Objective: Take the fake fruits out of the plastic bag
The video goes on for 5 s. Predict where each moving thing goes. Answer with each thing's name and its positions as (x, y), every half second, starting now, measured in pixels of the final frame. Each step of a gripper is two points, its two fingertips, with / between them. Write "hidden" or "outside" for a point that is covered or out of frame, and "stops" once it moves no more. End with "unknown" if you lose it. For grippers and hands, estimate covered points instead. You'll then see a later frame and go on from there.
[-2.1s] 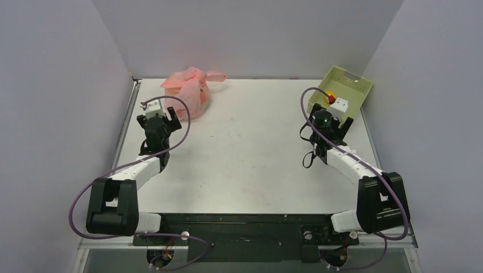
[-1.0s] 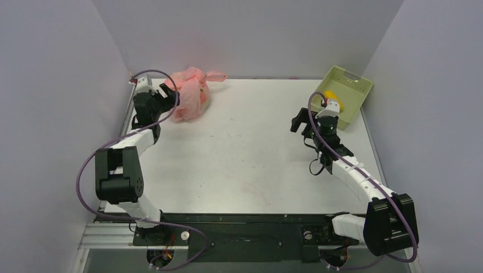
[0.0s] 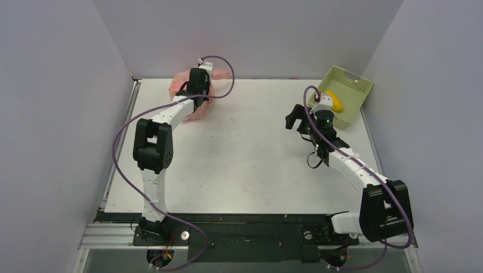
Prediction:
pink plastic bag: (192, 94) (203, 105) (225, 131) (227, 136) (227, 136) (227, 136) (227, 137) stops
robot's left gripper: (202, 92)/(202, 92) (212, 116)/(212, 116) (228, 149)/(228, 149) (225, 148)/(231, 148) (232, 137)/(238, 138) (239, 143)/(239, 143) (242, 147)/(242, 147) (229, 161)/(229, 161) (212, 168)/(215, 169) (228, 140)/(233, 141) (243, 137)/(249, 141)
robot's right gripper: (287, 117)/(305, 121) (279, 118)/(297, 120) (267, 122)/(283, 121) (254, 128)/(270, 125) (246, 134)/(256, 133) (245, 134)/(251, 133) (242, 137)/(244, 137) (252, 134)/(252, 134) (255, 132)/(255, 132) stops

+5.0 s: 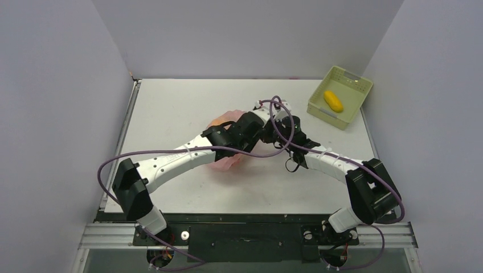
pink plastic bag: (229, 140) (229, 140) (225, 142) (223, 145) (220, 148) (221, 149) (220, 150) (220, 151) (217, 154) stops
orange-yellow pear: (217, 124) (217, 124) (215, 127) (210, 130) (206, 133) (207, 134) (206, 135) (208, 135) (213, 136) (214, 133) hidden
robot's left gripper: (243, 137)/(249, 141) (240, 136)/(244, 139) (238, 148)/(240, 150) (224, 161)/(224, 161) (218, 171)/(218, 171) (221, 173)/(221, 173) (220, 174)/(220, 174) (213, 170)/(213, 170) (204, 170)/(204, 170) (197, 173)/(204, 174) (191, 143)/(204, 147)
robot's right gripper: (254, 130)/(254, 130) (255, 134)/(255, 134) (254, 133)/(254, 133) (248, 134)/(248, 134) (246, 134)/(247, 135) (242, 150)/(250, 153) (233, 155)/(234, 156) (245, 138)/(245, 138) (250, 130)/(250, 130) (237, 132)/(237, 132) (234, 137)/(234, 137)

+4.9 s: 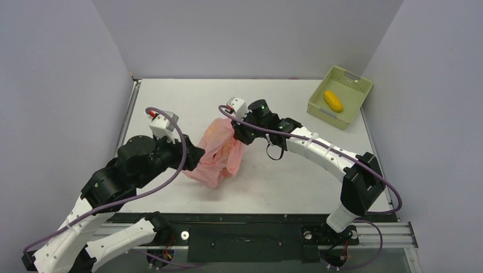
robot's left gripper: (190, 146)/(203, 150) (201, 140)/(212, 146) (212, 145)/(217, 148) (213, 142)/(213, 142) (215, 141)/(215, 141) (218, 142)/(218, 142) (219, 140)/(219, 140) (213, 136)/(213, 136) (185, 127)/(185, 127) (184, 128)/(186, 128) (179, 143)/(187, 142)
robot's right gripper: (234, 137)/(234, 137) (234, 137)/(234, 137) (230, 137)/(230, 137) (239, 131)/(240, 130) (248, 120)/(258, 118) (230, 145)/(244, 147) (220, 155)/(233, 160) (231, 165)/(231, 165) (255, 177)/(255, 177) (255, 180)/(255, 180) (245, 174)/(257, 170)

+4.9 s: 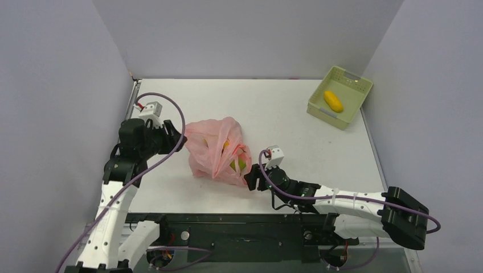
pink plastic bag: (219, 151) (218, 151) (218, 151) (219, 150) (219, 149) (220, 148) (220, 146) (221, 146) (222, 145) (222, 142) (223, 141)
robot's left gripper: (177, 139)/(185, 138) (190, 166)/(194, 162) (191, 160)/(193, 155) (194, 164)/(197, 157) (209, 164)/(217, 156) (210, 153)/(216, 149) (200, 156)/(200, 156) (202, 159)/(202, 159) (205, 161)/(206, 160) (196, 160)/(201, 159) (193, 165)/(199, 163)
robot's right gripper: (245, 176)/(256, 173) (242, 171)/(258, 160) (211, 189)/(223, 170) (218, 161)/(218, 161) (220, 143)/(220, 143) (219, 147)/(219, 147) (242, 120)/(242, 120) (253, 112)/(253, 112) (247, 120)/(257, 118) (235, 147)/(253, 139) (211, 148)/(217, 145)

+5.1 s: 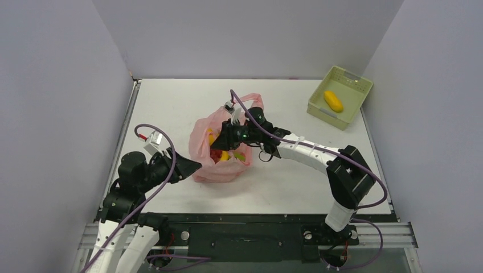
pink plastic bag: (223, 141) (215, 131) (221, 139) (226, 146) (226, 148) (226, 150) (225, 155) (224, 158) (227, 158) stops
robot's left gripper: (196, 166)/(200, 164) (210, 170)/(212, 167) (215, 146)/(216, 144) (193, 161)/(199, 159) (211, 166)/(220, 166) (207, 163)/(211, 162) (200, 178)/(200, 178) (193, 185)/(193, 185) (208, 185)/(208, 185) stops
robot's right gripper: (211, 147)/(212, 146) (210, 150)/(210, 150) (213, 203)/(213, 203) (214, 199)/(221, 187) (224, 192)/(234, 177) (232, 165)/(237, 161) (224, 176)/(227, 174) (220, 160)/(229, 153) (227, 160)/(236, 155) (227, 167)/(238, 160) (228, 159)/(237, 154)

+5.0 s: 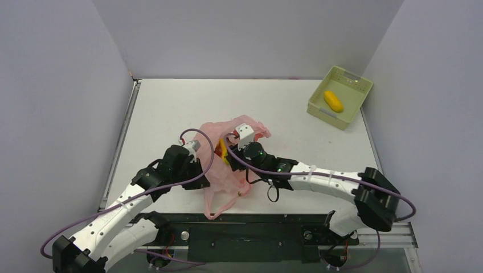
green round fruit: hidden (244, 152) (310, 124) hidden (323, 97) (321, 101) stops
robot's left gripper: (209, 184)/(209, 184) (209, 184)/(209, 184) (211, 182)/(211, 182) (213, 183)/(219, 183) (203, 168)/(211, 170) (201, 173)/(209, 175) (189, 164)/(200, 166) (190, 157)/(201, 157) (203, 168)/(203, 168) (203, 162)/(203, 162) (197, 160)/(206, 161)
robot's right gripper: (228, 156)/(237, 151) (241, 151)/(249, 147) (318, 118)/(328, 124) (343, 83)/(351, 90) (322, 92)/(329, 97) (317, 96)/(325, 102) (321, 90)/(334, 100) (282, 116)/(299, 124) (266, 150)/(275, 150) (228, 164)/(232, 162) (209, 170)/(213, 168)

